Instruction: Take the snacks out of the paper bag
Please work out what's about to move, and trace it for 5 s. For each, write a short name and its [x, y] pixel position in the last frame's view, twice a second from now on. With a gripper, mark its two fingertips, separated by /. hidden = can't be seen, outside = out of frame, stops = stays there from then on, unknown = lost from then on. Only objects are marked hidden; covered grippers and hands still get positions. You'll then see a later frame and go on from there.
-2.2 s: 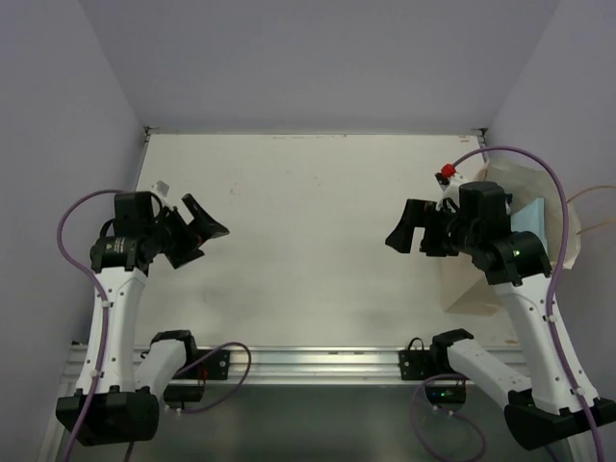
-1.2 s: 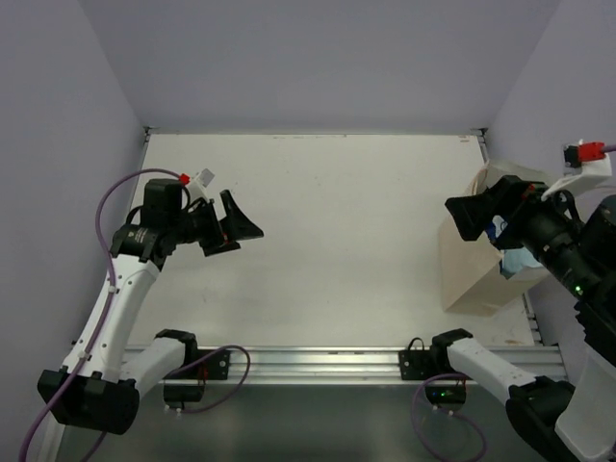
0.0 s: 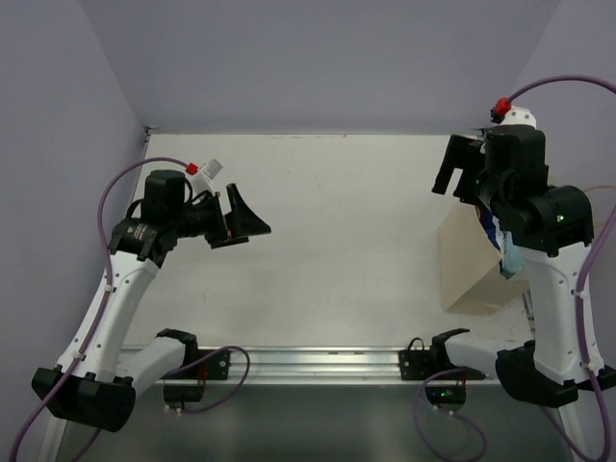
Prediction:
brown paper bag: [504, 239] [497, 240] [450, 236] [384, 227] [374, 225] [374, 225] [374, 225] [374, 225] [360, 226] [332, 228] [297, 229]
small blue snack packet: [500, 223] [490, 221] [439, 217] [373, 214] [363, 215] [363, 215] [363, 215] [362, 215] [348, 217] [322, 221] [288, 224]
large blue chip bag: [489, 227] [477, 227] [425, 224] [358, 221] [345, 224] [345, 224] [345, 224] [344, 224] [329, 227] [303, 230] [269, 235]
dark blue Kettle chip bag: hidden hidden hidden [389, 206] [379, 205] [379, 205] [379, 205] [379, 205] [365, 207] [339, 210] [304, 214]
light blue cassava chip bag: [525, 239] [513, 240] [464, 236] [401, 229] [390, 228] [390, 228] [390, 228] [390, 228] [377, 228] [351, 229] [317, 231]
robot's left gripper: [249, 238]/[270, 229] [245, 239]/[267, 230] [238, 233]/[262, 224] [233, 226]/[256, 218] [236, 220]/[256, 216] [267, 199]/[285, 195] [299, 169]/[320, 164] [323, 161]/[331, 159] [315, 167]/[315, 167] [265, 162]/[265, 162] [259, 168]/[259, 168]
robot's right gripper: [439, 176]/[480, 186] [447, 175]/[447, 175] [400, 161]/[400, 161] [340, 157]/[340, 157] [295, 174]/[308, 172] [326, 176]/[363, 172] [364, 182]/[404, 179] [365, 189]/[404, 186] [346, 190]/[382, 185] [330, 188]/[363, 181] [290, 195]/[321, 186]

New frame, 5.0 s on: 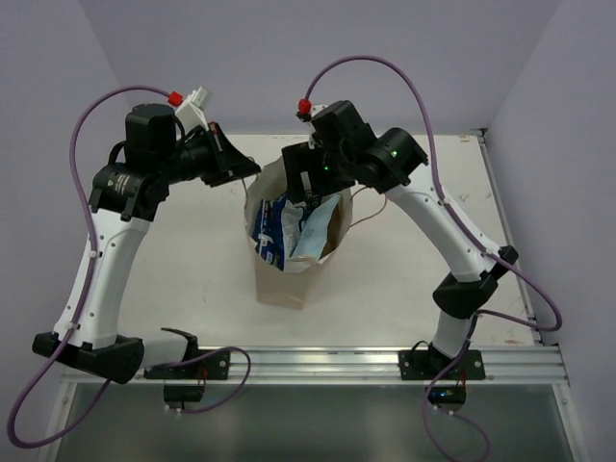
small blue snack packet: [288, 224] [290, 227] [288, 228] [286, 228] [282, 221] [285, 182] [371, 108] [466, 131] [438, 229] [450, 229] [464, 218]
robot's left gripper: [259, 168]/[259, 168] [257, 173]/[257, 173] [258, 177]/[258, 177] [256, 183]/[256, 183] [253, 189]/[253, 189] [249, 191]/[249, 191] [251, 202]/[251, 202] [252, 202]/[252, 202] [255, 203]/[255, 203] stops
robot's right gripper: [289, 195]/[321, 186] [272, 212]/[300, 204] [275, 215]/[300, 208] [277, 207]/[292, 202] [281, 203]/[281, 203] [290, 163]/[290, 163] [410, 51]/[410, 51] [470, 125]/[470, 125] [452, 209]/[452, 209] [459, 195]/[460, 196] [418, 157]/[442, 161]

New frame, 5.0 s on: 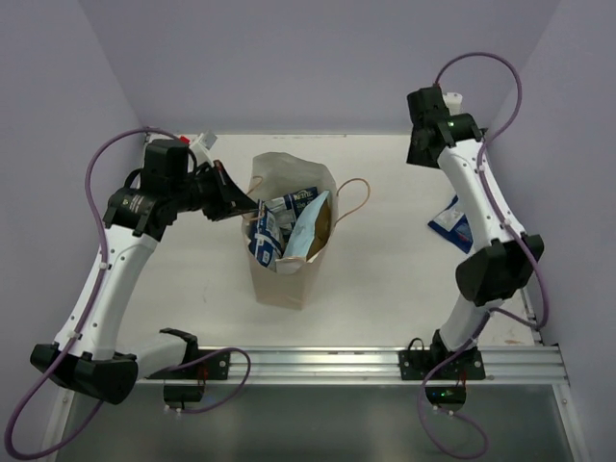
large blue chip bag: [266, 236] [266, 236] [268, 236] [268, 236] [269, 237] [269, 239] [269, 241] [273, 231] [304, 184] [406, 125] [473, 175]
robot's left gripper: [256, 206]/[256, 206] [256, 209]/[256, 209] [254, 211]/[254, 211] [252, 216]/[252, 216] [252, 216]/[252, 216] [252, 217]/[252, 217] [252, 217]/[252, 217] [252, 223]/[252, 223] stops
robot's right gripper: [423, 162]/[447, 166] [327, 175]/[352, 170] [267, 207]/[285, 198] [280, 195]/[297, 184] [255, 211]/[273, 208] [263, 236]/[279, 238] [260, 238]/[268, 240] [275, 233]/[275, 233] [303, 163]/[303, 163] [426, 101]/[426, 101] [487, 136]/[487, 136]

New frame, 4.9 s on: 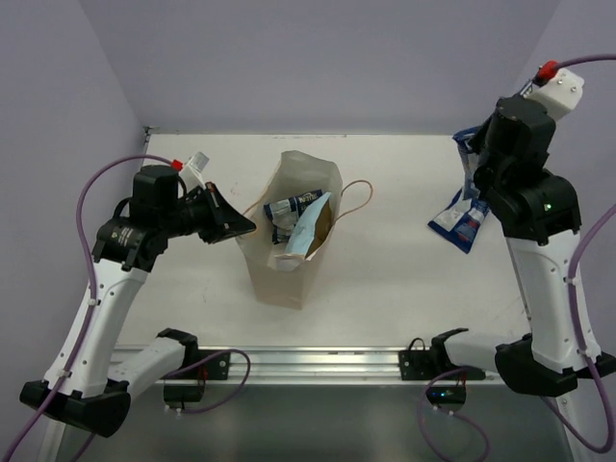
small blue snack packet: [464, 218] [468, 217] [474, 209] hidden hidden [475, 209] stops
large blue chip bag: [477, 168] [440, 226] [431, 220] [424, 214] stops
dark blue Kettle chip bag: [292, 216] [290, 215] [290, 214] [290, 214] [292, 215] [291, 215] [290, 216] [289, 216] [287, 216] [290, 209] [296, 186]
robot's left gripper: [254, 226]/[254, 226] [256, 224]/[256, 224] [258, 224]/[258, 224] [258, 223]/[258, 223] [258, 220]/[258, 220] [259, 220]/[259, 220] [259, 215]/[259, 215] stops
robot's right gripper: [493, 122]/[493, 122] [454, 223]/[454, 223] [429, 193]/[429, 193] [405, 160]/[431, 167] [329, 134]/[362, 132] [279, 176]/[299, 167] [285, 203]/[303, 191] [286, 201]/[303, 184] [282, 210]/[297, 194] [291, 205]/[291, 205] [294, 182]/[294, 182]

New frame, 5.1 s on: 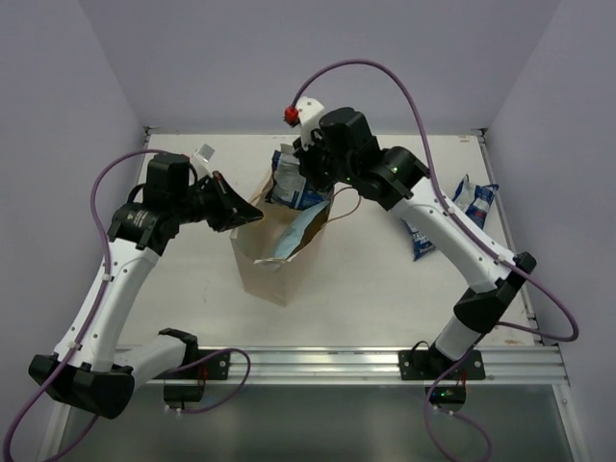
dark blue Kettle chip bag: [297, 179] [356, 154] [412, 154] [372, 228] [381, 244] stops
light blue cassava chip bag: [299, 232] [296, 231] [296, 231] [295, 237] [288, 236] [287, 236] [285, 237] [287, 241] [289, 245] [287, 243] [288, 199]
robot's left gripper: [261, 214]/[261, 214] [261, 217]/[261, 217] [257, 210]/[257, 210] [239, 186]/[239, 186] [236, 188]/[236, 188] [235, 190]/[235, 190] [236, 207]/[236, 207] [235, 200]/[235, 200] [237, 201]/[237, 201] [237, 202]/[237, 202] [238, 217]/[238, 217]
robot's right gripper: [301, 170]/[301, 170] [389, 97]/[389, 97] [410, 161]/[410, 161] [369, 212]/[369, 212] [380, 204]/[411, 206] [331, 157]/[358, 159] [250, 212]/[276, 211] [274, 227]/[300, 229] [290, 229]/[315, 233] [303, 230]/[303, 230] [283, 189]/[283, 189]

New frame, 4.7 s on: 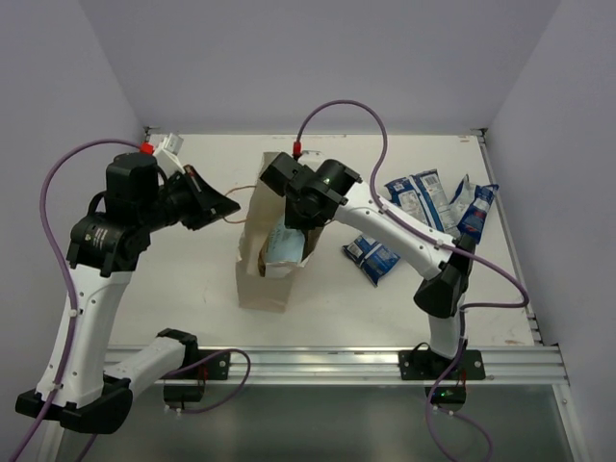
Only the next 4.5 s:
brown paper bag: [276, 232] [266, 223] [261, 219] [262, 218] [262, 218] [261, 218] [264, 218] [262, 218] [258, 218] [256, 218]
light blue cassava chip bag: [285, 241] [290, 178] [402, 90] [397, 168] [357, 155] [365, 170] [369, 179] stops
robot's left gripper: [238, 206]/[238, 206] [237, 219]/[237, 219] [235, 217]/[235, 217] [233, 209]/[233, 209] [232, 209]/[232, 209] [232, 215]/[232, 215] [232, 223]/[239, 218] [216, 217]/[243, 198] [191, 217]/[220, 197] [169, 242]/[201, 221]
robot's right gripper: [299, 225]/[299, 225] [290, 168]/[290, 168] [428, 76]/[428, 76] [411, 135]/[411, 135] [357, 110]/[357, 110] [392, 164]/[392, 164] [395, 192]/[422, 207] [382, 212]/[415, 219] [385, 242]/[420, 250] [390, 256]/[425, 263]

